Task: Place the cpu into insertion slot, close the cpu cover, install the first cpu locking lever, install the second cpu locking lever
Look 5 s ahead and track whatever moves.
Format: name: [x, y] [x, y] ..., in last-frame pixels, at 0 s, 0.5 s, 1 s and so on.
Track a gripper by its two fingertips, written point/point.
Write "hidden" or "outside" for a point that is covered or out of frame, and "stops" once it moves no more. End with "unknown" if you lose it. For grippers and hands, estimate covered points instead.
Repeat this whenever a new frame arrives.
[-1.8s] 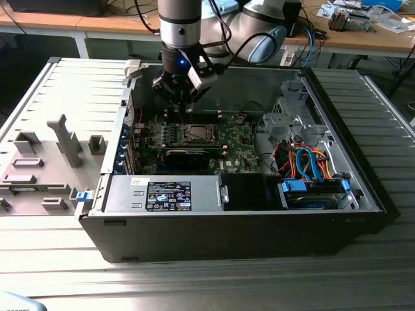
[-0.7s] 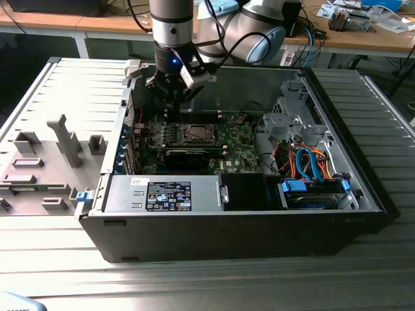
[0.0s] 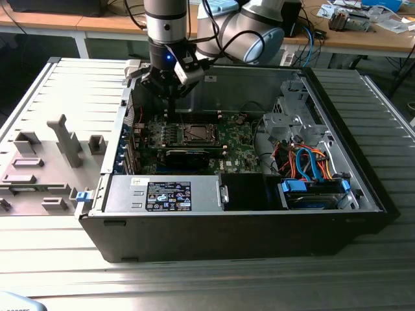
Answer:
metal cpu locking lever: [180, 117] [180, 117] [180, 117] [180, 116] [181, 115] [182, 115] [183, 114] [184, 114] [188, 115] [193, 117] [195, 117]
gripper: [173, 112]/[173, 112] [173, 110]/[173, 110] [174, 110]/[173, 110] [175, 110]/[175, 110] [176, 110]/[176, 110] [178, 110]/[178, 110] [179, 110]/[179, 110] [181, 110]/[181, 110] [183, 110]/[183, 110] [185, 110]/[184, 110] [186, 112]/[186, 112]

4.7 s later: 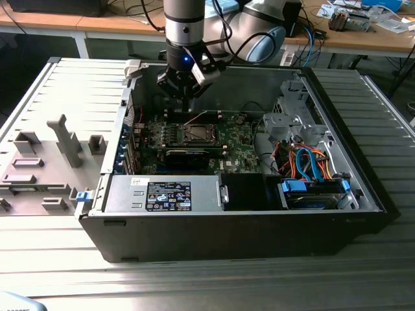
gripper: [186, 111]/[186, 111] [186, 112]/[186, 112] [186, 113]/[186, 113] [186, 114]/[186, 114] [187, 115]/[186, 115] [187, 116]/[187, 116] [188, 117]/[188, 117] [189, 118]/[189, 118] [191, 119]/[190, 119] stops

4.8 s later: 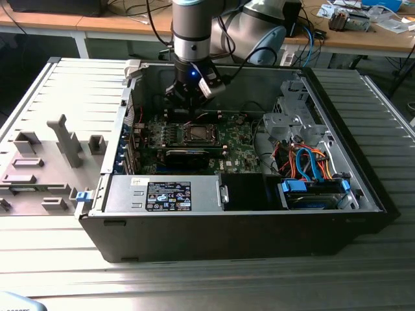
gripper: [192, 120]/[192, 120] [194, 121]/[193, 121] [196, 122]/[195, 122] [198, 123]/[198, 123] [200, 124]/[200, 124] [202, 125]/[202, 125] stops

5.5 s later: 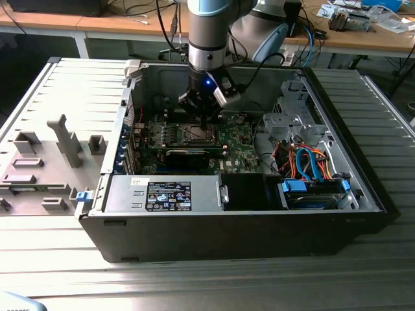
gripper: [204, 128]/[204, 128] [204, 130]/[204, 130] [204, 132]/[204, 132] [204, 132]/[204, 132] [204, 130]/[204, 130] [205, 128]/[204, 128] [205, 126]/[205, 126] [205, 125]/[205, 125] [205, 123]/[205, 123] [205, 121]/[205, 121] [205, 119]/[205, 119]

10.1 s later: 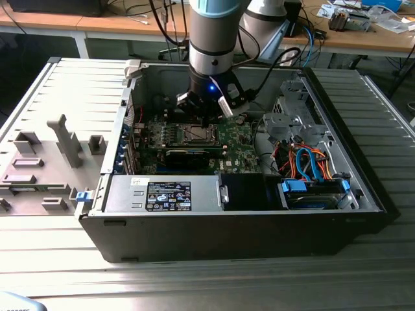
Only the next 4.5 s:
gripper: [206, 126]/[206, 126] [206, 127]/[206, 127] [206, 128]/[205, 128] [205, 128]/[205, 128] [205, 129]/[205, 129] [204, 131]/[204, 131] [202, 132]/[202, 132] [199, 133]/[198, 133] [196, 135]/[196, 135] [190, 137]/[189, 137]

